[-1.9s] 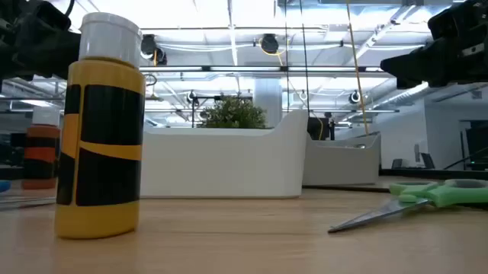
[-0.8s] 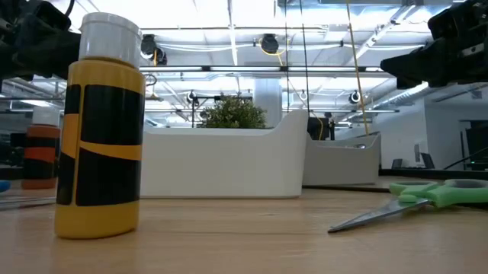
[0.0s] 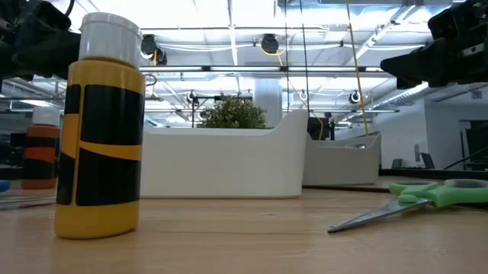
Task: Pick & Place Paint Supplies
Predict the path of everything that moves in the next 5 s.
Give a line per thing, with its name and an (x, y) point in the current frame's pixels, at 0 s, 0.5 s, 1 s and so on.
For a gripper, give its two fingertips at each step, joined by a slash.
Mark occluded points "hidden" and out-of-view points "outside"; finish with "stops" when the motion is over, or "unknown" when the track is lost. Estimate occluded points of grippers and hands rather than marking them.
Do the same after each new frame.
robot's right gripper: (382, 84)/(382, 84) (382, 84)/(382, 84) (382, 84)/(382, 84) (382, 84)/(382, 84) (382, 84)/(382, 84) (382, 84)/(382, 84) (388, 68)/(388, 68) (381, 63)/(381, 63) (376, 58)/(376, 58) outside outside

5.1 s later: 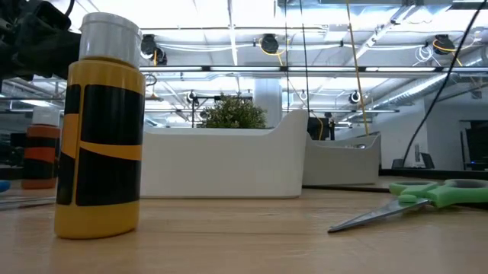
red paint bottle: hidden hidden hidden hidden hidden hidden hidden hidden (356, 31) (326, 43) (288, 31)
robot's left gripper: (95, 47)/(84, 39) (95, 46)/(84, 38) (95, 45)/(84, 37) (95, 45)/(84, 37) (95, 45)/(84, 37) (95, 45)/(84, 37) (95, 45)/(84, 37) (95, 45)/(84, 37) (95, 44)/(84, 36) (113, 22)/(105, 15) (135, 17)/(128, 6)
robot's right gripper: outside outside outside (444, 16)/(397, 62) outside outside outside (455, 71)/(438, 83) outside/(347, 7) (324, 13)/(319, 21) (291, 1)/(287, 8)

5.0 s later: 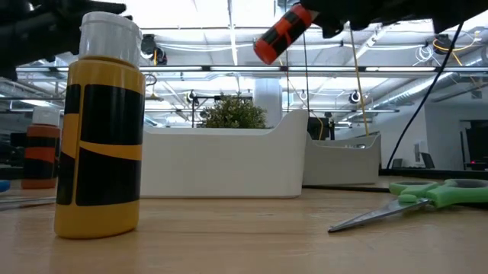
red paint bottle: (288, 31) (268, 34) (260, 32) (259, 27) (253, 20) (252, 12) (252, 11) (252, 14) (252, 23) (276, 40) (272, 63)
robot's left gripper: (135, 17)/(128, 6) (228, 26)/outside (282, 60)/(288, 43) (285, 57)/(287, 49) (288, 33)/(289, 24) outside (285, 5)/outside (285, 10)/(285, 1) (285, 26)/(285, 10) (246, 47)/(248, 34) (267, 33)/(268, 16)
robot's right gripper: (291, 1)/(287, 8) (268, 6)/(265, 13) (266, 4)/(263, 11) (266, 0)/(263, 8) outside/(293, 8) (274, 10)/(274, 28) outside/(276, 7) outside/(245, 9) outside/(244, 11) (263, 38)/(264, 47) (253, 52)/(254, 60)

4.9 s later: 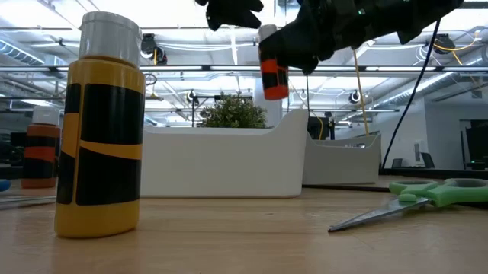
red paint bottle: (272, 62) (271, 66) (271, 66) (249, 48) hidden hidden hidden hidden hidden hidden hidden
robot's left gripper: (261, 28)/(263, 11) (272, 51)/(275, 39) (271, 49)/(271, 42) (245, 31)/(246, 26) (233, 91)/(236, 88) (231, 121)/(235, 119) (234, 138)/(238, 137) (233, 133)/(243, 130) (233, 60)/(232, 39) (194, 28)/outside (190, 31)/(177, 2)
robot's right gripper: (253, 51)/(254, 59) (253, 53)/(254, 61) (253, 52)/(254, 60) (275, 22)/(273, 44) (295, 13)/(291, 39) (294, 13)/(290, 38) (294, 13)/(290, 39) (294, 14)/(291, 40) (298, 2)/(294, 33) outside outside

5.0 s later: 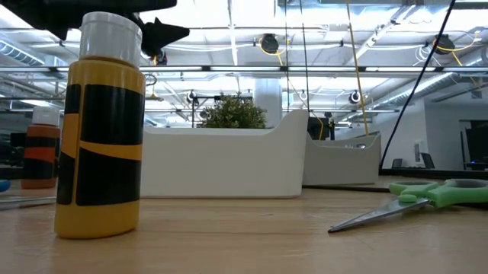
blue paint bottle: hidden hidden hidden hidden hidden hidden hidden (447, 46) (355, 31) (323, 29) (321, 30)
robot's left gripper: (190, 31)/(177, 2) (191, 31)/(181, 3) (191, 29)/(182, 0) (191, 29)/(182, 0) (192, 30)/(182, 0) (192, 30)/outside (199, 42)/(192, 9) (238, 35)/outside (300, 38)/outside (319, 64)/(328, 25) (322, 52)/(325, 37)
robot's right gripper: outside outside outside outside outside outside outside (429, 46)/(419, 61) (341, 35)/(333, 47) (318, 28)/(312, 39) (316, 27)/(310, 39)

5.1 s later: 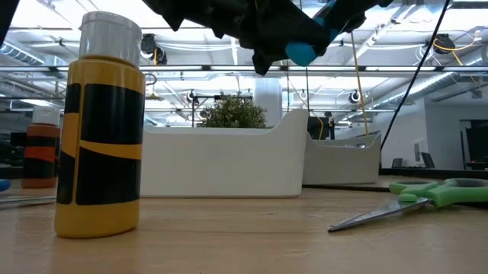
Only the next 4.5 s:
blue paint bottle: (321, 30) (310, 29) (294, 17) (293, 17) (293, 18) (301, 19) (302, 33) (288, 47) (283, 53) (284, 58)
robot's left gripper: (322, 51)/(325, 39) (314, 56)/(316, 46) (302, 25)/(300, 14) (303, 27)/(302, 16) (303, 26)/(302, 15) (276, 55)/(278, 41) (259, 22)/(263, 5) (280, 39)/(285, 14) (280, 34)/(283, 15) (288, 40)/(291, 28)
robot's right gripper: (320, 25)/(313, 38) (356, 28)/(351, 42) (312, 9)/(311, 24) outside/(281, 20) (276, 8)/(276, 18) (287, 14)/(287, 24) (280, 35)/(280, 43) (261, 55)/(263, 61) (261, 55)/(263, 61) (263, 60)/(264, 67)

